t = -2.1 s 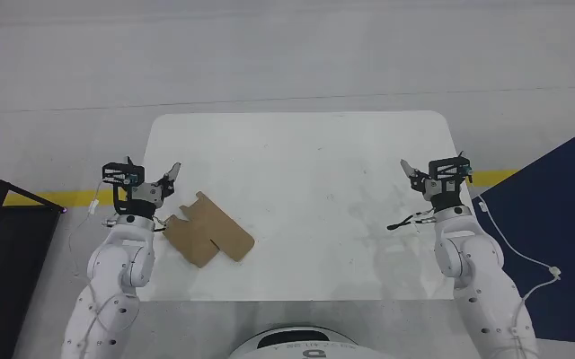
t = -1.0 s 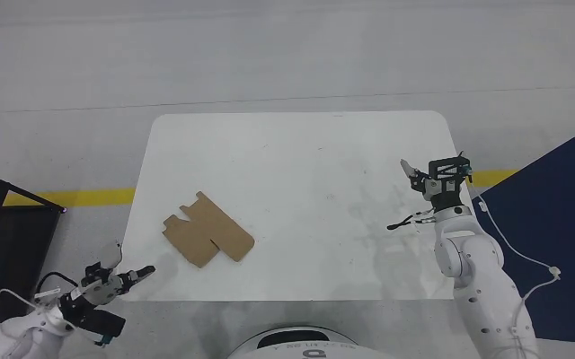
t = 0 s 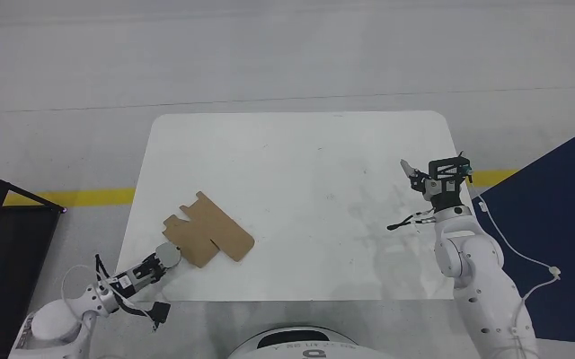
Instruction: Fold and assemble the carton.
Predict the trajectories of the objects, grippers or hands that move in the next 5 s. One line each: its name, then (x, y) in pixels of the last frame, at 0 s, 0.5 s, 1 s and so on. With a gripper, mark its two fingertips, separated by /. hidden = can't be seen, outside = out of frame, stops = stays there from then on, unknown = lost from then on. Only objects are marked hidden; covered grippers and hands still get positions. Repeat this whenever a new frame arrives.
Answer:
brown cardboard carton: (208, 230) (211, 228) (211, 228) (213, 226) (213, 226) (213, 226) (213, 226) (215, 221) (208, 192) (199, 158) (226, 153)
robot's left gripper: (178, 249)/(173, 265) (187, 244)/(184, 254) (189, 241)/(186, 254) (182, 231)/(183, 247) (170, 238)/(173, 259) (190, 237)/(189, 254) (177, 239)/(179, 259) (194, 234)/(193, 246) (181, 198)/(184, 201) (177, 178)/(182, 181) (183, 176)/(188, 180)

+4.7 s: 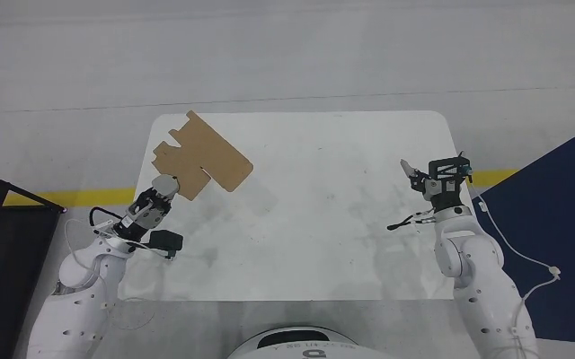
brown cardboard carton: (199, 158) (244, 150) (272, 140) (281, 124) (275, 104) (271, 95) (279, 101) (284, 104) (280, 109) (272, 123) (280, 140)
robot's left gripper: (177, 178)/(182, 181) (217, 173)/(219, 176) (245, 155)/(247, 154) (252, 139)/(253, 134) (232, 110)/(236, 112) (260, 133)/(267, 142) (269, 140)/(272, 145) (266, 136)/(270, 140) (266, 137)/(270, 141) (251, 156)/(252, 159) (256, 162)/(257, 166)
robot's right gripper: (400, 161)/(459, 152) (400, 161)/(459, 152) (400, 161)/(459, 152) (400, 161)/(459, 152) (400, 161)/(459, 152) (400, 161)/(459, 152) (400, 161)/(459, 152) (400, 161)/(459, 152) (387, 151)/(442, 136) (345, 158)/(367, 123) (350, 167)/(359, 136)

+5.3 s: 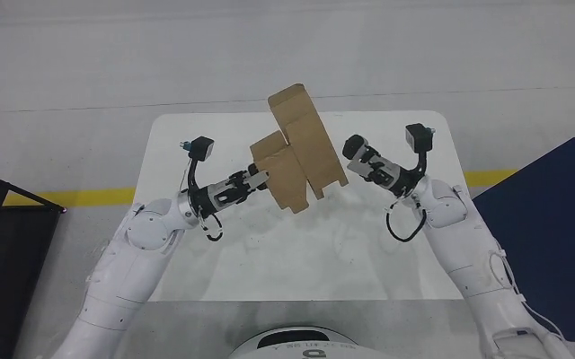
brown cardboard carton: (296, 151) (302, 151) (317, 148) (333, 143) (333, 143) (318, 135) (300, 137) (293, 147) (294, 160) (297, 175) (299, 187)
robot's left gripper: (271, 172)/(271, 175) (275, 176)/(275, 179) (240, 148)/(240, 159) (225, 143)/(226, 155) (225, 143)/(226, 155) (231, 146)/(233, 160) (248, 137)/(240, 145) (258, 155)/(242, 150) (259, 165)/(246, 157) (261, 174)/(254, 165) (268, 187)/(260, 180)
robot's right gripper: (351, 166)/(346, 141) (329, 163)/(324, 154) (347, 150)/(347, 150) (358, 148)/(357, 147) (358, 148)/(358, 147) (345, 145)/(345, 145) (319, 143)/(319, 143) (316, 147)/(316, 147) (321, 154)/(321, 154) (322, 168)/(321, 168) (318, 174)/(318, 174)

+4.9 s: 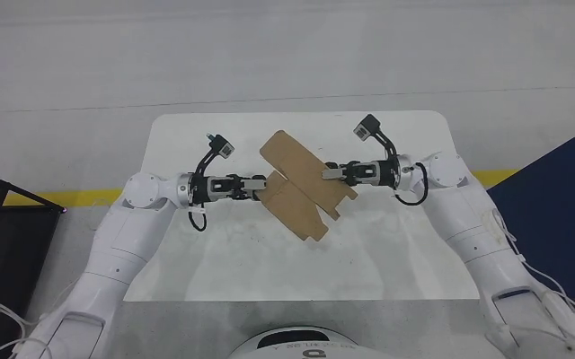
brown cardboard carton: (300, 187) (297, 188) (294, 186) (288, 171) (283, 156) (285, 159) (287, 162) (287, 165) (289, 170) (290, 175) (292, 177)
robot's left gripper: (269, 187)/(263, 182) (273, 197)/(268, 193) (276, 188)/(274, 187) (272, 170)/(270, 169) (266, 157)/(265, 156) (270, 163)/(268, 162) (272, 169)/(270, 168) (272, 168)/(270, 167) (274, 174)/(273, 173) (275, 178)/(273, 177) (275, 180)/(274, 178)
robot's right gripper: (320, 174)/(320, 175) (314, 177)/(313, 177) (312, 175)/(311, 177) (335, 164)/(323, 173) (327, 178)/(323, 182) (327, 168)/(327, 173) (326, 159)/(328, 165) (345, 159)/(343, 166) (358, 148)/(358, 154) (336, 154)/(346, 161) (333, 155)/(344, 160)

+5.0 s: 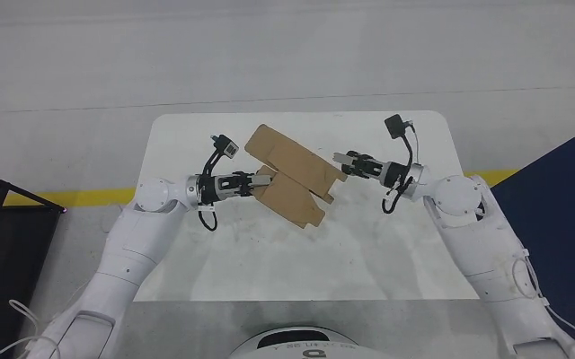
brown cardboard carton: (292, 177) (292, 177) (293, 177) (293, 177) (296, 176) (309, 166) (304, 165) (297, 172) (297, 180) (300, 187) (298, 194)
robot's left gripper: (275, 180)/(274, 178) (276, 180)/(274, 178) (276, 181)/(274, 180) (277, 187)/(276, 185) (277, 185)/(273, 179) (272, 183)/(260, 172) (278, 203)/(272, 193) (278, 195)/(270, 185) (277, 193)/(272, 184) (275, 189)/(269, 180) (275, 193)/(270, 185)
robot's right gripper: (333, 155)/(344, 160) (330, 172)/(338, 171) (322, 179)/(330, 174) (317, 173)/(323, 171) (319, 175)/(319, 174) (336, 159)/(336, 159) (323, 158)/(323, 158) (310, 176)/(310, 176) (314, 178)/(314, 178) (315, 181)/(315, 181) (322, 189)/(322, 189)

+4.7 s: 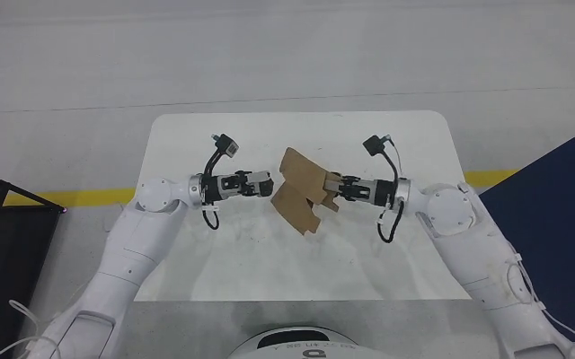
brown cardboard carton: (302, 190) (295, 197) (291, 200) (291, 199) (291, 198) (296, 203) stops
robot's left gripper: (273, 184)/(264, 175) (276, 194)/(270, 186) (277, 184)/(261, 172) (273, 176)/(258, 164) (274, 178)/(257, 165) (275, 183)/(252, 169) (268, 164)/(232, 151) (278, 196)/(250, 181) (278, 183)/(243, 164) (279, 195)/(254, 172) (275, 192)/(255, 174)
robot's right gripper: (321, 183)/(321, 183) (317, 192)/(317, 192) (307, 199)/(307, 199) (313, 195)/(313, 195) (318, 196)/(318, 196) (322, 195)/(322, 195) (326, 188)/(325, 188) (325, 186)/(325, 186) (319, 187)/(319, 187) (317, 186)/(316, 187) (322, 187)/(322, 187)

